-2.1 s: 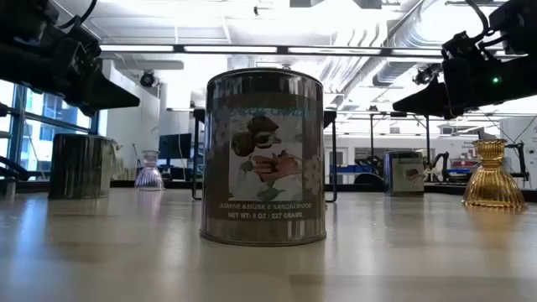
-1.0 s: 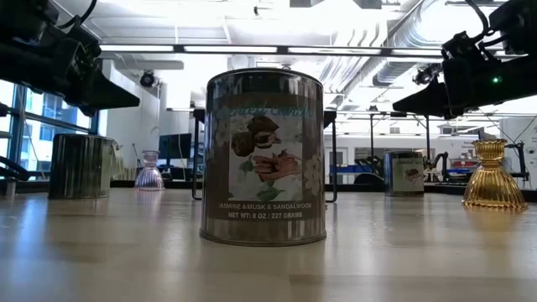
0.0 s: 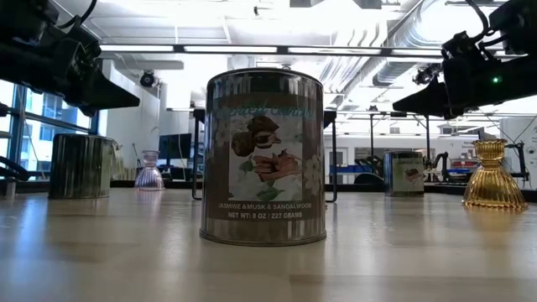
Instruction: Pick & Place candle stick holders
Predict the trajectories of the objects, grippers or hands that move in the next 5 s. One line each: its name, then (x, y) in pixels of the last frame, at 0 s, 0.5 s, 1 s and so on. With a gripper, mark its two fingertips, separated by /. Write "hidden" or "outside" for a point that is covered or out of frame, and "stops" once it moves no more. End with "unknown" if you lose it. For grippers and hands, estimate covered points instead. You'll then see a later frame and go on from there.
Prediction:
silver candle tin with floral label: (404, 174) (404, 174) (404, 174) (403, 174) (400, 172) (382, 158) (364, 125) hidden hidden hidden hidden
robot's left gripper: (139, 103)/(139, 102) (139, 101)/(139, 100) (140, 97)/(140, 96) (139, 100)/(139, 100) (138, 105)/(138, 105) (139, 104)/(139, 104) (143, 92)/(143, 92) stops
robot's right gripper: (392, 104)/(392, 104) (384, 68)/(384, 68) (397, 119)/(397, 119) (395, 150)/(397, 150) (396, 160)/(396, 160) (375, 140)/(375, 140) (342, 79)/(342, 79) (294, 86)/(294, 86) (296, 101)/(296, 101) (292, 99)/(293, 99) (289, 89)/(290, 89)

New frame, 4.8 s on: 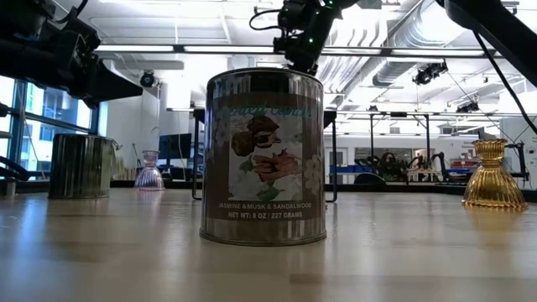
robot's left gripper: (142, 92)/(142, 92) (142, 93)/(142, 93) (142, 93)/(142, 93) (142, 93)/(142, 93) (142, 95)/(142, 95) (146, 90)/(146, 90) (151, 109)/(153, 109) (152, 142)/(159, 142) (151, 157)/(155, 158) (152, 145)/(152, 145) (199, 80)/(199, 80)
robot's right gripper: (289, 96)/(290, 97) (310, 93)/(311, 93) (314, 104)/(314, 104) (308, 103)/(308, 103) (311, 88)/(311, 88) (315, 83)/(315, 83) (323, 73)/(323, 73) stops

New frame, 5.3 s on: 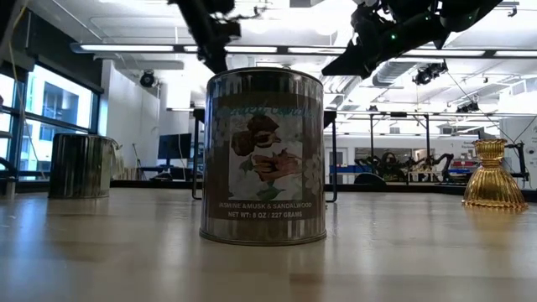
silver candle tin with brown label: (263, 157) (263, 157) (263, 157) (263, 157) (263, 157) (263, 157) (263, 157) (263, 157) (263, 157) (263, 157) (286, 154)
robot's left gripper: (228, 83)/(229, 83) (233, 96)/(233, 97) (235, 99)/(235, 99) (237, 100)/(237, 101) (239, 100)/(240, 100) (251, 95)/(252, 95) (246, 53)/(246, 52) (211, 52)/(211, 52) (199, 66)/(199, 66) stops
robot's right gripper: (322, 72)/(322, 72) (322, 72)/(322, 72) (322, 72)/(322, 72) (322, 72)/(322, 72) (322, 72)/(322, 72) (322, 72)/(322, 72) (327, 66)/(327, 66) (323, 41)/(323, 41) (330, 45)/(329, 49) (330, 43)/(305, 57) (310, 92)/(304, 93)

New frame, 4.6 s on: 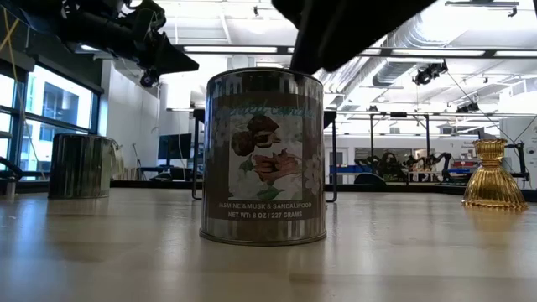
silver candle tin with brown label: (263, 157) (292, 154) (307, 111) (301, 60) (298, 87) (298, 102) (296, 104) stops
robot's right gripper: (326, 62)/(301, 72) (309, 98)/(308, 98) (326, 34)/(325, 35) outside (300, 60)/(300, 60) (298, 80)/(298, 80) (297, 82)/(297, 82) (298, 85)/(298, 85) (297, 84)/(297, 84) (297, 62)/(296, 60) (335, 60)/(335, 60)

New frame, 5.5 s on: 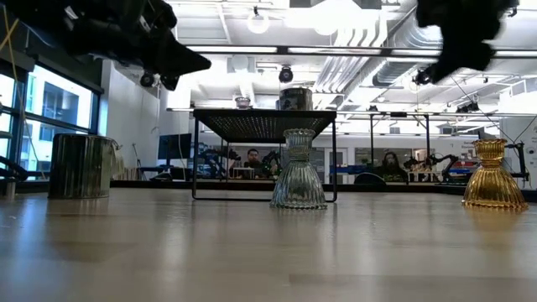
clear glass candlestick holder: (299, 170) (299, 170) (299, 170) (297, 169) (293, 166) (290, 163) (275, 143) (251, 112) (238, 98) (238, 108) (241, 110)
robot's left gripper: (212, 65)/(212, 65) (231, 65)/(231, 65) (270, 86)/(270, 85) (305, 122)/(308, 121) (300, 145)/(302, 147) (300, 142)/(300, 143) (279, 70)/(278, 69) (244, 39)/(244, 38) (237, 85)/(237, 85) (239, 92)/(239, 92) (239, 92)/(239, 92)
robot's right gripper: (436, 86)/(436, 86) (420, 97)/(421, 101) (348, 87)/(349, 88) (341, 86)/(341, 86) (340, 84)/(340, 84) stops

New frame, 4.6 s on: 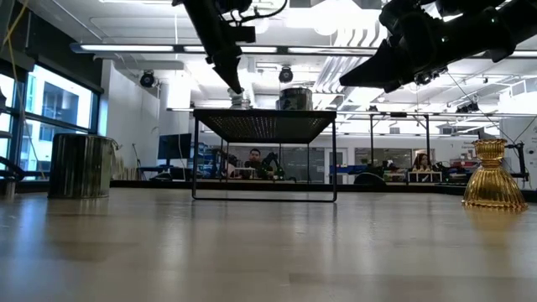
silver candle tin with peeling label: (81, 166) (81, 166) (81, 166) (81, 166) (81, 166) (81, 166) (81, 166) (81, 166) (79, 166) (128, 163) (191, 159)
robot's left gripper: (238, 92)/(239, 92) (240, 94)/(241, 94) (243, 95)/(243, 95) (242, 95)/(244, 96) (245, 93)/(248, 94) (251, 80)/(255, 81) (211, 51)/(211, 50) (115, 112)/(119, 112) (100, 140)/(107, 141) (100, 135)/(100, 135) (124, 93)/(124, 92)

